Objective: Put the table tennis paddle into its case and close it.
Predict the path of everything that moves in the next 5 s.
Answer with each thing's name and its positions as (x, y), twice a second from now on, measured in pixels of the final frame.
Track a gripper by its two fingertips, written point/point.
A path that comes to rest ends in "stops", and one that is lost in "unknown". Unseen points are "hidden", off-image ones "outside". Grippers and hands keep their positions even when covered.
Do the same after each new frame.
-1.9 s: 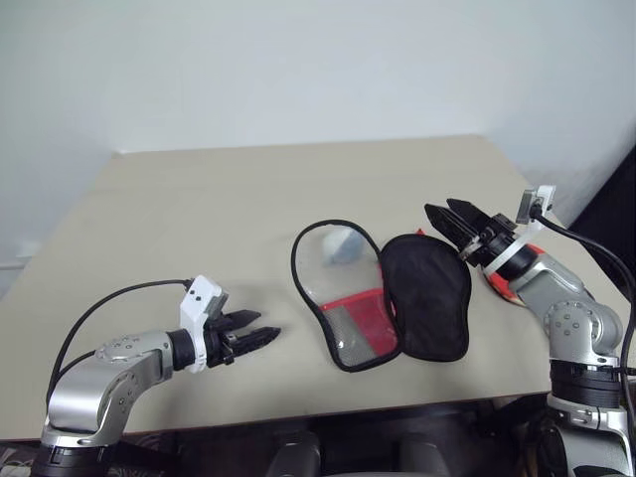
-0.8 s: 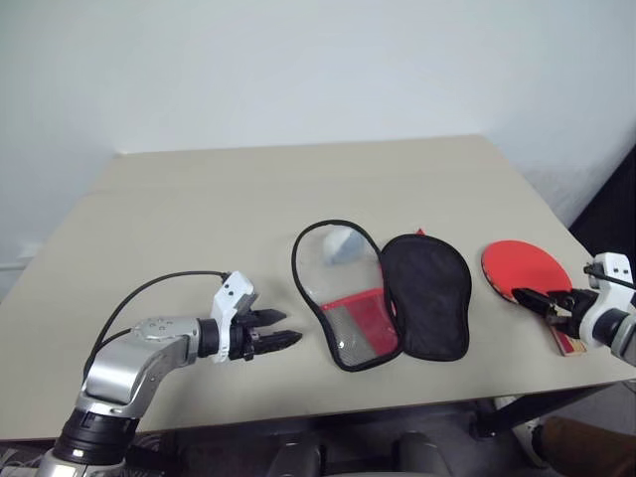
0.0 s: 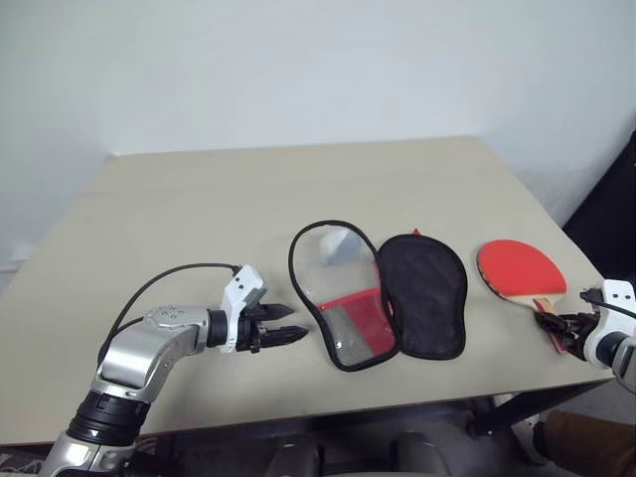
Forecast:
red table tennis paddle: (528, 283) (533, 242) (459, 253) (431, 275) (428, 282) (427, 282) (427, 282) (429, 282) (430, 282) (430, 284) (415, 327)
red and black paddle case: (382, 295) (382, 295) (382, 295) (382, 295) (382, 294) (392, 290) (419, 292) (428, 294) (430, 294) (430, 296) (413, 342)
blue and white plush zipper charm: (344, 245) (344, 245) (344, 245) (344, 245) (344, 245) (344, 245) (344, 245) (346, 245) (348, 245) (348, 245) (343, 269)
left gripper: (309, 331)/(295, 311) (309, 332)/(295, 312) (313, 326)/(299, 307) (314, 325)/(300, 306) (312, 323)/(299, 304) (352, 313)/(339, 293) (405, 303)/(390, 285) (419, 309)/(407, 296) (422, 318)/(415, 313) (412, 322)/(406, 319) (384, 365)/(378, 363)
right gripper: (535, 315)/(553, 316) (531, 279)/(548, 281) (458, 288)/(473, 289) (434, 308)/(449, 304) (430, 317)/(461, 311) (471, 246)/(506, 247) (521, 208)/(555, 223) (522, 212)/(557, 229) (512, 224)/(548, 240) (524, 231)/(562, 248) (513, 240)/(551, 258)

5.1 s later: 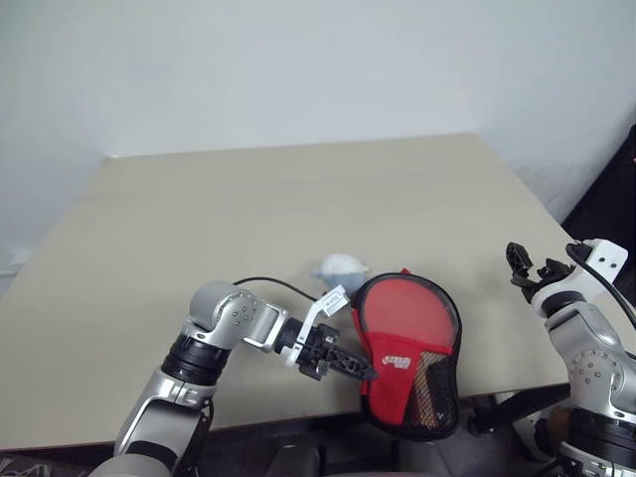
red table tennis paddle: (411, 338) (399, 341) (397, 344) (397, 344) (400, 345) (401, 346) (401, 346) (401, 346) (402, 346) (406, 349) (406, 351)
red and black paddle case: (408, 354) (397, 358) (396, 361) (396, 361) (398, 362) (399, 363) stops
blue and white plush zipper charm: (342, 274) (340, 273) (340, 273) (340, 273) (340, 273) (339, 274) (338, 274) (357, 255) (449, 255) (501, 295) (488, 353)
left gripper: (378, 376)/(372, 374) (363, 381)/(358, 377) (338, 364)/(330, 356) (377, 355)/(371, 329) (381, 352)/(378, 323) (381, 351)/(377, 321) (384, 348)/(379, 320) (384, 346)/(379, 319) (386, 345)/(381, 318) (388, 348)/(383, 320) (387, 351)/(383, 323)
right gripper: (510, 242)/(548, 259) (506, 249)/(544, 265) (499, 240)/(537, 253) (452, 222)/(487, 225) (375, 244)/(404, 237) (338, 265)/(359, 256) (339, 270)/(354, 262) (361, 252)/(371, 248) (452, 259)/(457, 252) (506, 298)/(511, 292) (492, 355)/(499, 350)

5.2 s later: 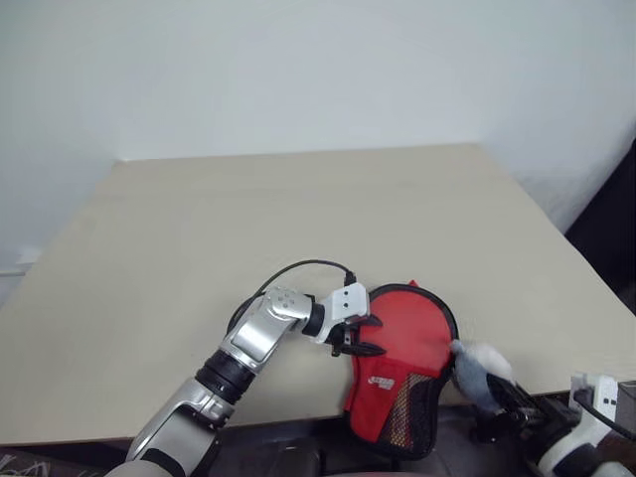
red table tennis paddle: (405, 352) (408, 353) (409, 353) (409, 353) (407, 350) (406, 350) (406, 349) (403, 331) (407, 250) (404, 245) (395, 259)
red and black paddle case: (401, 368) (404, 370) (405, 370) (406, 370) (404, 367) (403, 367) (403, 366) (401, 346) (404, 259) (400, 251) (391, 263)
blue and white plush zipper charm: (483, 376) (474, 415) (485, 419) (431, 437) (410, 457) (407, 456) (408, 453) (428, 436) (430, 362) (411, 298) (388, 307)
left gripper: (387, 352)/(383, 324) (388, 353)/(384, 325) (389, 353)/(385, 325) (390, 353)/(386, 325) (383, 325)/(373, 300) (347, 326)/(336, 303) (312, 334)/(302, 312) (314, 335)/(302, 314) (315, 340)/(304, 319) (318, 343)/(307, 322) (315, 338)/(304, 318)
right gripper: (487, 378)/(494, 374) (479, 415)/(490, 414) (488, 400)/(504, 399) (487, 339)/(508, 340) (517, 266)/(538, 268) (475, 277)/(492, 276) (426, 304)/(438, 299) (434, 285)/(441, 281) (451, 212)/(456, 206) (450, 227)/(456, 221) (457, 229)/(479, 233)

